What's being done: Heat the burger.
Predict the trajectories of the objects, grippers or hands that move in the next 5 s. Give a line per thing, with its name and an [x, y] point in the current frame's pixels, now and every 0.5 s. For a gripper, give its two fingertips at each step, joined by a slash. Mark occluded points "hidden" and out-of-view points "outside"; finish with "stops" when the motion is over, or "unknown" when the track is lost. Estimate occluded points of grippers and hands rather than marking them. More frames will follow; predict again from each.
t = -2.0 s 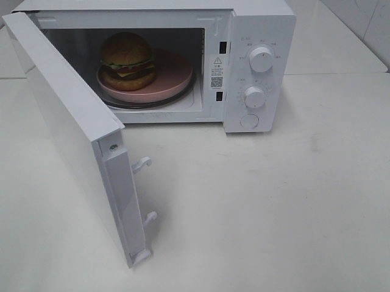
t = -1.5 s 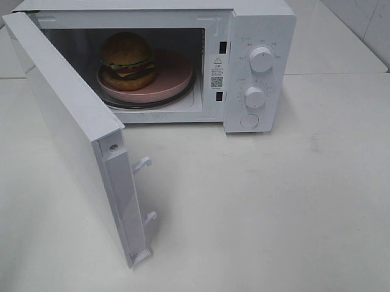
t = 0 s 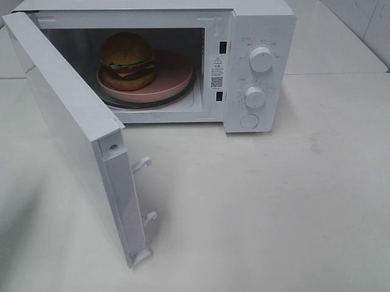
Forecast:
white microwave door: [78, 137] [78, 137] [91, 128] [118, 105] [127, 85] [129, 77] stops
left gripper: outside [21, 115]/[18, 111] [62, 106]/[58, 102] [96, 93]/[93, 89] [136, 72]/[132, 69] [168, 65]/[164, 63] [178, 64]/[173, 62] [175, 73]/[171, 71] [168, 103]/[162, 101] [165, 152]/[155, 147] [59, 126]/[51, 121]

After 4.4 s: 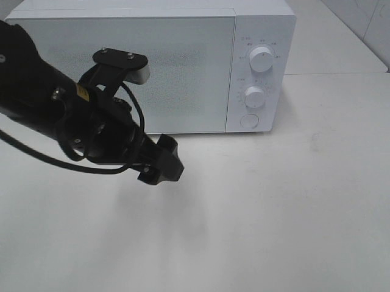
left gripper: [175, 144]/[166, 139] [83, 134]/[75, 129] [12, 109]/[4, 105] outside outside outside outside outside outside outside outside

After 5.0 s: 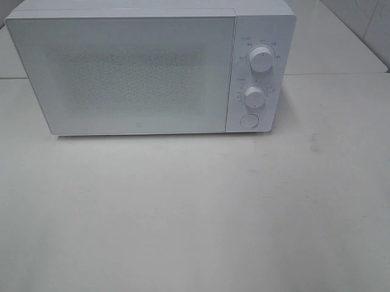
right gripper: outside outside [373, 47]/[389, 50] [347, 70]/[385, 72] [305, 99]/[355, 103] [268, 121]/[317, 123] [246, 117]/[292, 119] [239, 102]/[279, 103] [236, 96]/[273, 97] [235, 97]/[271, 97] [241, 99]/[267, 99]

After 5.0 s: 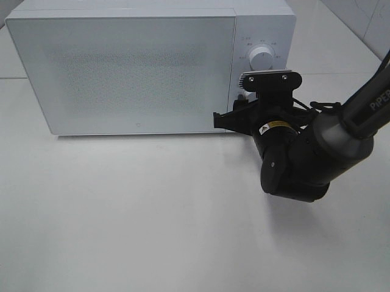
right gripper: [241, 99]/[267, 99] [245, 98]/[264, 97] [245, 95]/[264, 100] [250, 91]/[259, 104] [254, 88]/[254, 106] [256, 88]/[252, 106] [256, 83]/[252, 111] [252, 81]/[255, 116] [244, 90]/[265, 116] [240, 116]/[270, 129] [248, 142]/[284, 143]

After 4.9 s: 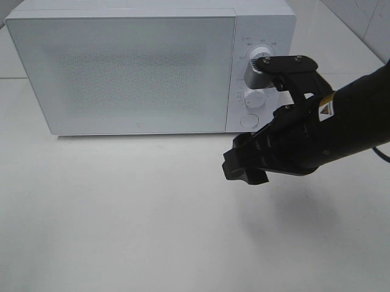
right gripper: [238, 141]/[273, 143] [298, 151]/[329, 153] [368, 173]/[389, 176] outside outside outside outside outside outside outside [359, 78]/[364, 77]

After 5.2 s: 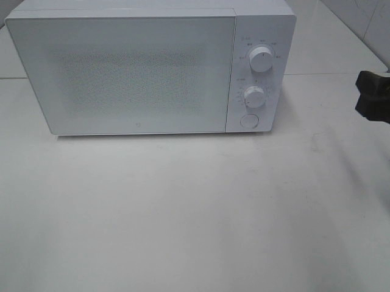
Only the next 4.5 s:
right gripper: [359, 78]/[364, 77] [311, 105]/[316, 103] [274, 126]/[279, 125] [261, 129]/[266, 129] [263, 127]/[267, 129] [267, 132]/[270, 135] [271, 137]/[272, 142] [268, 135]/[268, 140] [259, 128]/[260, 133] [251, 122]/[252, 126]

